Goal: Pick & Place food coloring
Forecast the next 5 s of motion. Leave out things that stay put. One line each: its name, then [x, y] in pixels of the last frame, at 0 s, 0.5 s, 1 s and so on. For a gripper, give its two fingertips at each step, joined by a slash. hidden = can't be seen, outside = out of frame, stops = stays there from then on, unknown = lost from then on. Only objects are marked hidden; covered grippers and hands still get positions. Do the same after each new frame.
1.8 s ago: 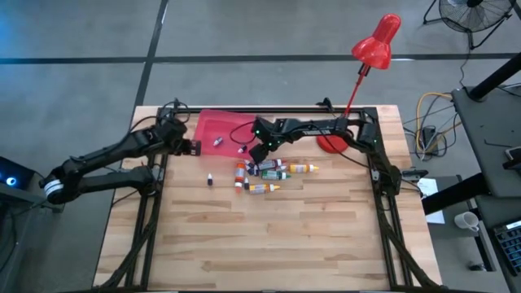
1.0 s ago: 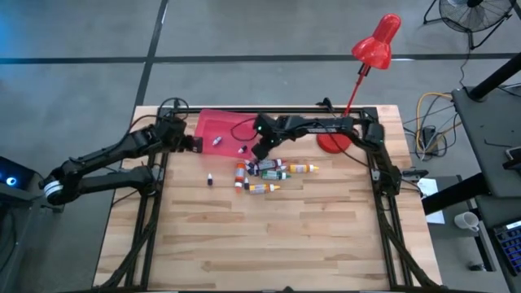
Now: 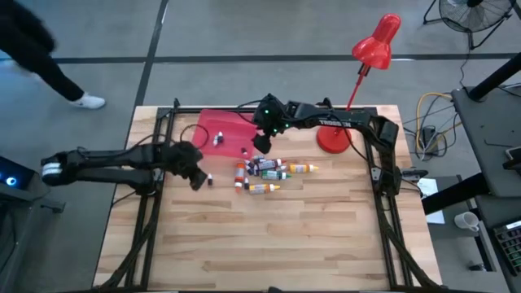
small dark food coloring bottle: [210, 180] [210, 180] [210, 180] [210, 180] hidden hidden hidden [229, 139] stops
robot's left gripper: [207, 177]/[207, 177] [209, 179]/[209, 179] [203, 175]/[209, 177] [206, 178]/[215, 178] [207, 178]/[210, 179] [219, 147]/[221, 148] [217, 123]/[224, 124] [224, 167]/[227, 172] [221, 161]/[225, 167] stops
robot's right gripper: [252, 141]/[256, 131] [258, 148]/[260, 139] [259, 143]/[262, 134] [261, 142]/[264, 133] [262, 141]/[264, 133] [262, 142]/[265, 134] [265, 145]/[268, 136] [276, 157]/[276, 148] [316, 174]/[316, 165] [314, 171]/[313, 162] [310, 172]/[310, 164]

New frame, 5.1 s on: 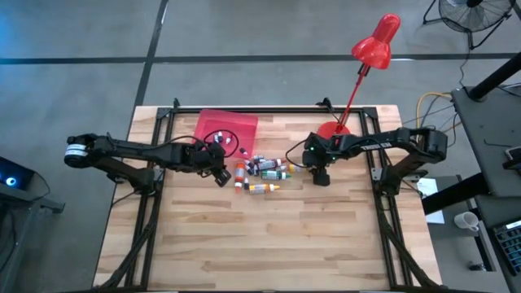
yellow food coloring bottle: [302, 168] [312, 164] hidden [363, 203] [356, 207] [353, 205] [350, 205] [348, 204] [348, 204] [348, 204] hidden
robot's right gripper: [309, 171]/[309, 164] [323, 170]/[324, 166] [348, 187]/[351, 184] [362, 210]/[368, 208] [352, 216]/[358, 214] [350, 216]/[357, 214] [346, 212]/[355, 209] [333, 197]/[343, 191] [344, 199]/[343, 187] [351, 207]/[347, 194] [349, 214]/[347, 202]

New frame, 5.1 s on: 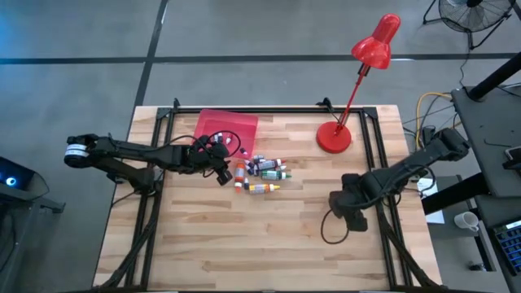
pink plastic tray: [225, 134] [225, 134] [225, 134] [225, 134] [225, 134] [225, 134] [225, 134] [225, 134] [230, 134] [236, 134] [243, 133]
small dark food coloring bottle: [229, 139] [229, 139] [229, 139] [229, 139] [229, 139] [229, 139] [229, 139] [229, 139] [236, 140] [246, 142] [255, 143]
robot's left gripper: [227, 155]/[230, 160] [227, 155]/[230, 160] [227, 155]/[230, 160] [227, 155]/[230, 160] [227, 155]/[230, 160] [223, 155]/[226, 160] [205, 151]/[209, 155] [199, 158]/[204, 161] stops
robot's right gripper: [348, 214]/[347, 201] [348, 212]/[348, 199] [349, 211]/[348, 200] [348, 211]/[348, 200] [348, 208]/[348, 203] [330, 189]/[332, 184] [286, 144]/[289, 140] [253, 126]/[255, 122] [252, 131]/[254, 127] [264, 131]/[266, 128] [272, 125]/[274, 121]

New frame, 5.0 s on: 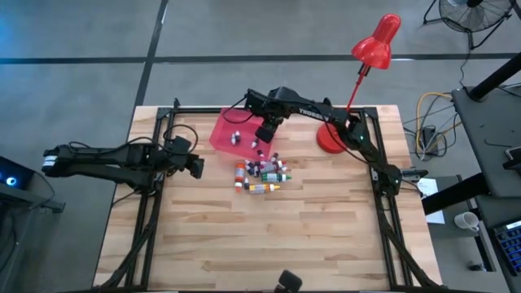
robot's left gripper: [199, 157]/[204, 159] [199, 157]/[204, 159] [199, 157]/[204, 159] [202, 151]/[207, 154] [202, 150]/[207, 152] [208, 159]/[213, 161] stops
robot's right gripper: [272, 125]/[274, 121] [269, 127]/[272, 122] [269, 125]/[273, 118] [269, 125]/[273, 117] [293, 137]/[299, 130] [304, 165]/[306, 157] [291, 181]/[292, 173] [285, 182]/[285, 175] [284, 185]/[283, 179] [283, 184]/[282, 180] [310, 185]/[310, 181]

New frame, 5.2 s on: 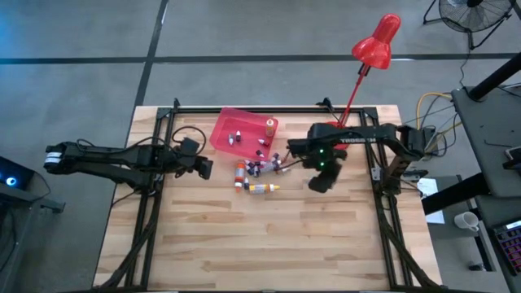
green food coloring bottle: hidden [343, 201] [346, 208] [342, 207] [336, 203] [331, 199] [331, 198] [330, 198] [331, 197] [330, 196] [326, 193]
robot's right gripper: [332, 189]/[334, 185] [349, 210]/[353, 207] [345, 213]/[350, 209] [340, 212]/[346, 207] [336, 200]/[341, 193] [334, 190]/[340, 182] [324, 188]/[330, 182] [321, 193]/[328, 188] [322, 192]/[328, 187] [325, 191]/[327, 189] [320, 185]/[322, 184]

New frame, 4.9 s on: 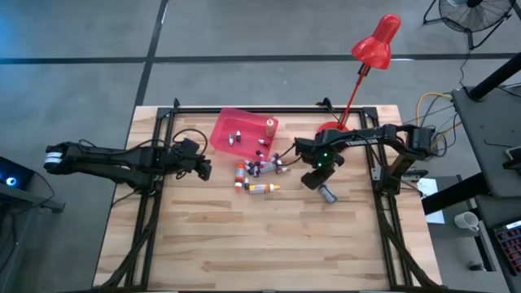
green food coloring bottle: [326, 193] [325, 194] [325, 194] [325, 194] [321, 190] hidden hidden hidden [298, 146] [296, 148] [294, 149]
robot's right gripper: [320, 185]/[321, 184] [318, 186]/[322, 182] [314, 186]/[321, 179] [314, 189]/[321, 182] [316, 187]/[318, 184] [291, 161]/[292, 157] [288, 155]/[291, 152] [299, 141]/[304, 139] [295, 143]/[301, 141] [289, 151]/[297, 145] [299, 154]/[309, 145]

